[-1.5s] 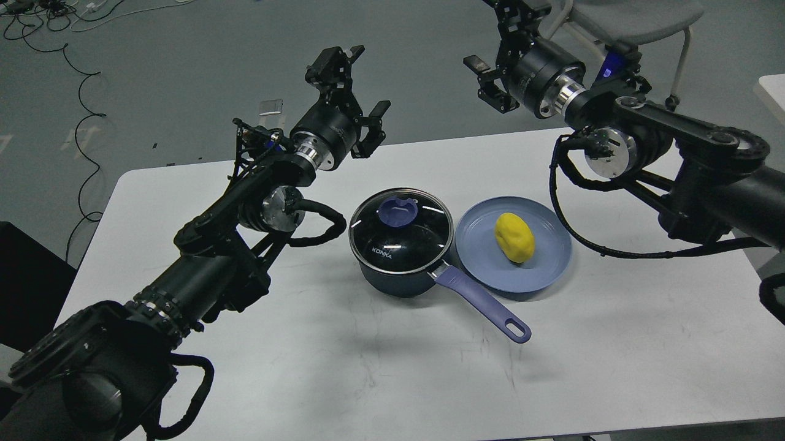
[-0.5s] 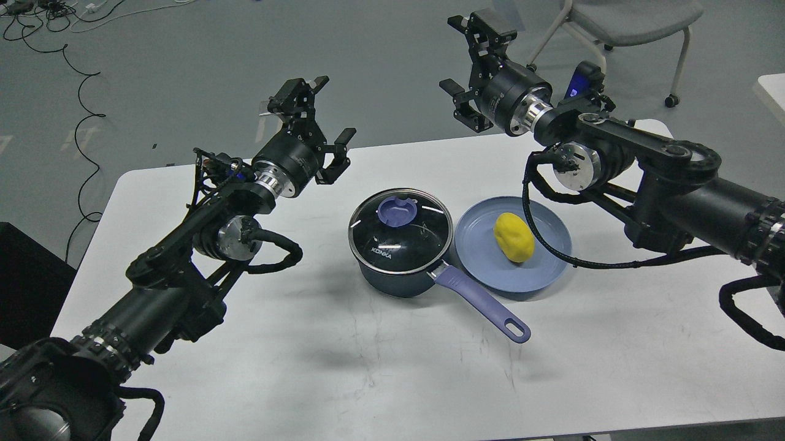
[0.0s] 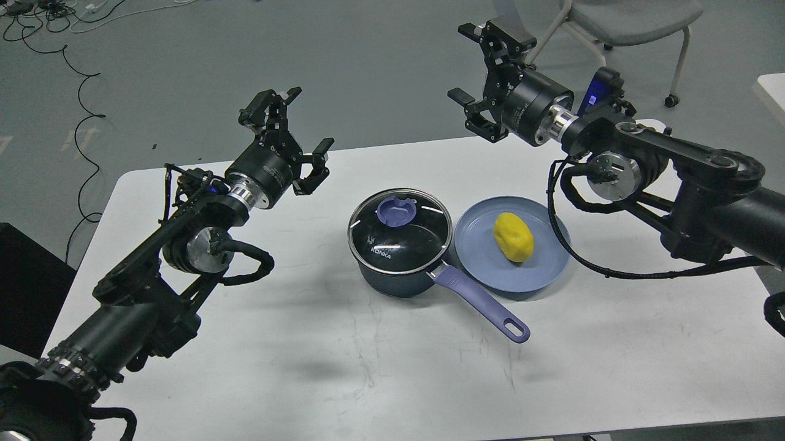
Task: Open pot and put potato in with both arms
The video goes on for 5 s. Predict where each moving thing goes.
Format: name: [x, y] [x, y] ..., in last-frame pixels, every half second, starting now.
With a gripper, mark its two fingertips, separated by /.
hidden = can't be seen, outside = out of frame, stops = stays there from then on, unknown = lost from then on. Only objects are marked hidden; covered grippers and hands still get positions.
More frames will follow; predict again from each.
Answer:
glass lid with blue knob: [400, 230] [400, 230] [400, 230] [400, 230] [400, 230] [400, 230] [400, 230] [400, 230] [400, 230] [403, 231] [397, 207]
robot's left gripper: [293, 86]/[325, 131] [290, 78]/[325, 124] [227, 19]/[266, 67] [343, 84]/[316, 89] [425, 200]/[393, 158] [437, 216]/[408, 173] [437, 219]/[408, 179] [428, 219]/[398, 182] [428, 229]/[403, 197] [426, 218]/[410, 198] [421, 193]/[405, 174]
robot's right gripper: [464, 26]/[452, 86] [473, 28]/[460, 88] [488, 24]/[474, 83] [551, 25]/[525, 83] [579, 49]/[551, 103] [593, 51]/[565, 104] [597, 53]/[569, 107] [597, 60]/[570, 113] [601, 70]/[575, 122] [609, 74]/[583, 125] [610, 75]/[584, 126]

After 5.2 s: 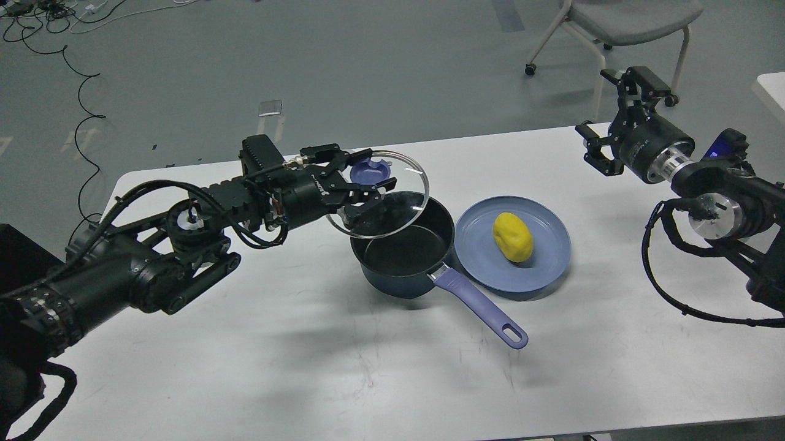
glass lid with blue knob: [377, 194] [308, 232] [253, 263] [256, 268] [260, 271] stops
yellow potato: [514, 238] [514, 238] [514, 238] [514, 238] [514, 238] [514, 238] [514, 238] [514, 238] [513, 236] [489, 188] [442, 172]
robot's left gripper: [401, 177]/[386, 159] [291, 189]/[276, 178] [265, 241]/[250, 232] [273, 249]/[253, 238] [276, 258]/[245, 241] [248, 134]/[211, 136] [186, 3]/[199, 54] [163, 23]/[178, 74] [151, 40]/[166, 88] stops
robot's right gripper: [608, 72]/[582, 123] [610, 70]/[584, 121] [610, 69]/[584, 120] [610, 69]/[585, 121] [610, 69]/[584, 121] [590, 60]/[572, 112] [509, 205]/[544, 196] [491, 227]/[525, 211] [499, 243]/[514, 235] [500, 209]/[511, 203] [406, 163]/[417, 156]

